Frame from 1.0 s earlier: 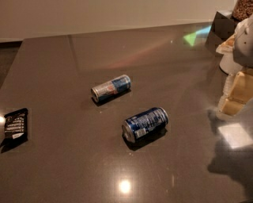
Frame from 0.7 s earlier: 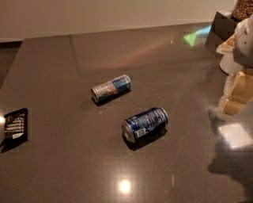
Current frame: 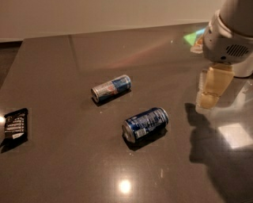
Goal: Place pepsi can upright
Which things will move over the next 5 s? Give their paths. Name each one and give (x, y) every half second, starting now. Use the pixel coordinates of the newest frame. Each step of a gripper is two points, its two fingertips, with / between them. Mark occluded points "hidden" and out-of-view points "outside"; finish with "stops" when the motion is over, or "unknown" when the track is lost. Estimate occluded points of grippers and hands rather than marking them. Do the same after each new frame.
dark blue Pepsi can: (145, 125) (145, 125) (145, 125) (145, 125) (145, 125) (145, 125) (144, 124) (145, 119) (149, 108) (154, 96) (158, 90)
robot gripper: (201, 110)/(191, 50) (189, 121)/(169, 59) (182, 129)/(155, 69) (177, 135)/(146, 79) (172, 142)/(138, 90) (170, 142)/(138, 96) (165, 135)/(141, 100) (161, 125)/(144, 98) (165, 112)/(145, 86) (172, 99)/(147, 76) (176, 90)/(147, 70)

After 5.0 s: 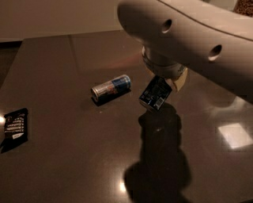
dark blue Pepsi can: (158, 90) (157, 87) (155, 87) (152, 89) (147, 93) (143, 97) (141, 101) (141, 105) (139, 108) (137, 112) (136, 114)
robot gripper: (176, 90)/(147, 70) (177, 86)/(146, 68) (173, 83)/(142, 70) (166, 82)/(138, 75) (155, 81)/(133, 80) (144, 80)/(128, 85) (142, 82)/(126, 92) (145, 85)/(126, 98) (147, 91)/(125, 104) (147, 94)/(123, 107) (146, 97)/(122, 110)

